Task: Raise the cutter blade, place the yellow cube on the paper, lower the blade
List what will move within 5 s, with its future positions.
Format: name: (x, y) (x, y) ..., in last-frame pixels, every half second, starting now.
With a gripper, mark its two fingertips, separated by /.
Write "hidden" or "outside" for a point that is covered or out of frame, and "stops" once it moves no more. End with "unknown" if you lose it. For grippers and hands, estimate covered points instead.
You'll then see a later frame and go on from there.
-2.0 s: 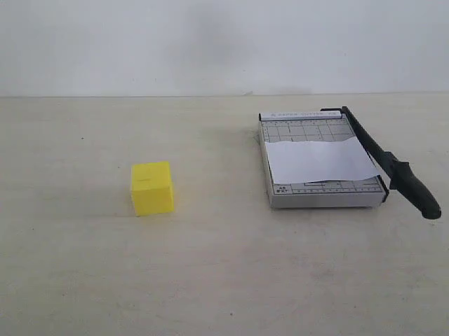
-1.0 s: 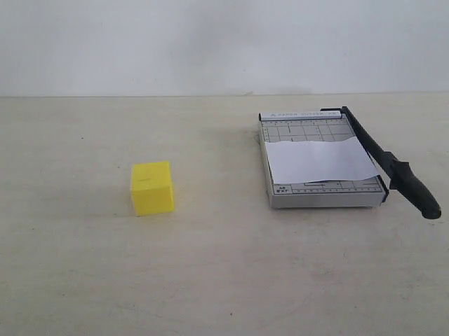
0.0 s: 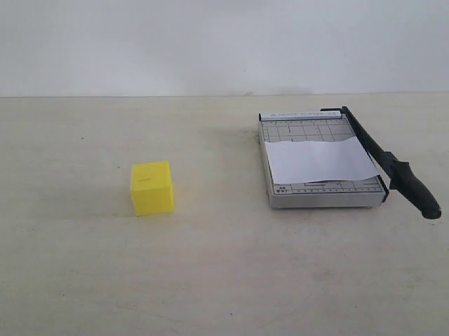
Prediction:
black cutter blade lever: (394, 167) (394, 167) (394, 167) (394, 167) (394, 167) (394, 167) (394, 167) (395, 161) (397, 148) (398, 131) (398, 128)
right gripper: outside (408, 150)/(416, 136) (392, 167)/(422, 168) (386, 191)/(420, 184) (386, 194)/(419, 185) (384, 194)/(418, 185) (389, 191)/(416, 183) (400, 178)/(416, 173) (402, 157)/(419, 152) (399, 135)/(420, 130) (405, 106)/(425, 105)

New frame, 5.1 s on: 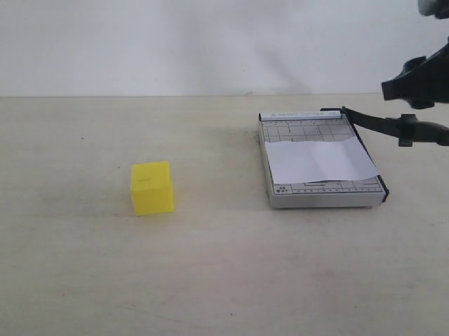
left gripper: outside outside outside outside outside outside outside outside outside (91, 17)/(91, 17) (204, 90)/(206, 91)
right gripper: (407, 100)/(427, 100) (425, 113)/(446, 112) outside outside outside outside outside outside outside outside outside

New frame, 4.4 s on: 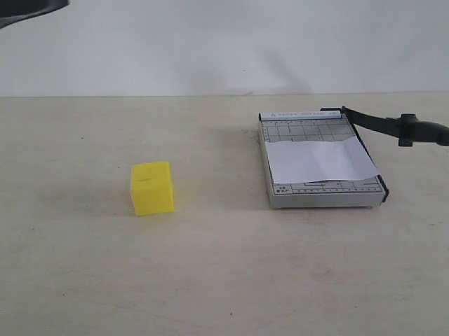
white paper sheet: (321, 161) (321, 161) (321, 161) (321, 161) (321, 161) (321, 161) (323, 160) (324, 160) (324, 160) (324, 160) (338, 160)
left gripper: (68, 2)/(68, 2) (181, 75)/(183, 76) (295, 148)/(297, 150) (314, 155)/(316, 157) (311, 157)/(314, 159) (309, 160)/(311, 161) (310, 163)/(313, 164) (310, 165)/(312, 167) (305, 165)/(308, 167) (300, 165)/(303, 167) (309, 165)/(312, 167)

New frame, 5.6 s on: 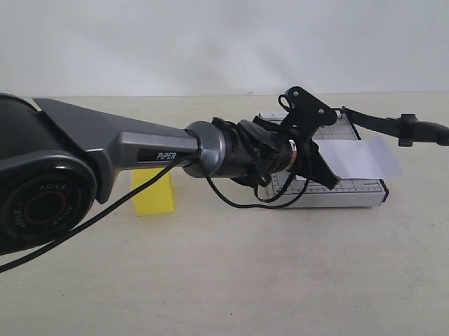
left gripper: (315, 165)/(318, 166) (289, 146)/(292, 147) (236, 139)/(239, 141) (183, 133)/(187, 135) (130, 127)/(134, 129) (124, 137)/(147, 140) (118, 148)/(160, 152) (112, 158)/(173, 164) (121, 167)/(181, 170) (123, 175)/(183, 176) (116, 181)/(175, 181)

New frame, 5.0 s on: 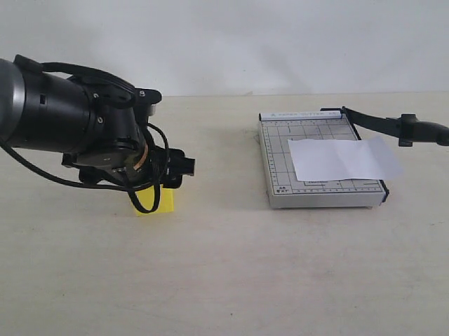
yellow cube: (152, 188) (152, 188) (152, 188) (152, 188) (152, 188) (152, 188) (151, 190) (149, 192) (184, 164) (259, 128) (312, 137)
left gripper: (116, 181)/(175, 181) (121, 175)/(180, 180) (124, 175)/(185, 176) (117, 175)/(178, 174) (121, 177)/(181, 177) (125, 179)/(185, 181) (126, 182)/(181, 183) (126, 186)/(174, 185) (162, 158)/(207, 161) (239, 117)/(283, 129) (293, 127)/(335, 139)

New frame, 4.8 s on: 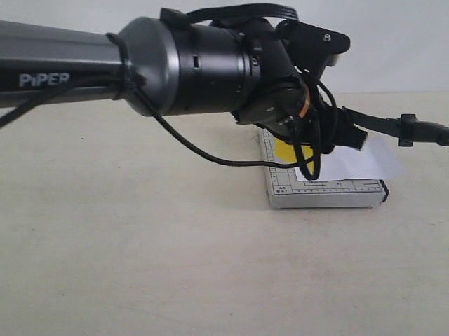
yellow cube: (297, 138) (335, 136) (330, 141) (326, 137) (320, 140) (317, 144) (322, 146) stops
left gripper: (278, 127)/(321, 140) (316, 127)/(357, 138) (313, 130)/(350, 145) (309, 126)/(346, 142) (303, 129)/(340, 145) (300, 132)/(337, 148) (301, 132)/(347, 151) (312, 105)/(367, 124) (336, 62)/(397, 82) (318, 42)/(388, 69) (191, 78)/(269, 106)

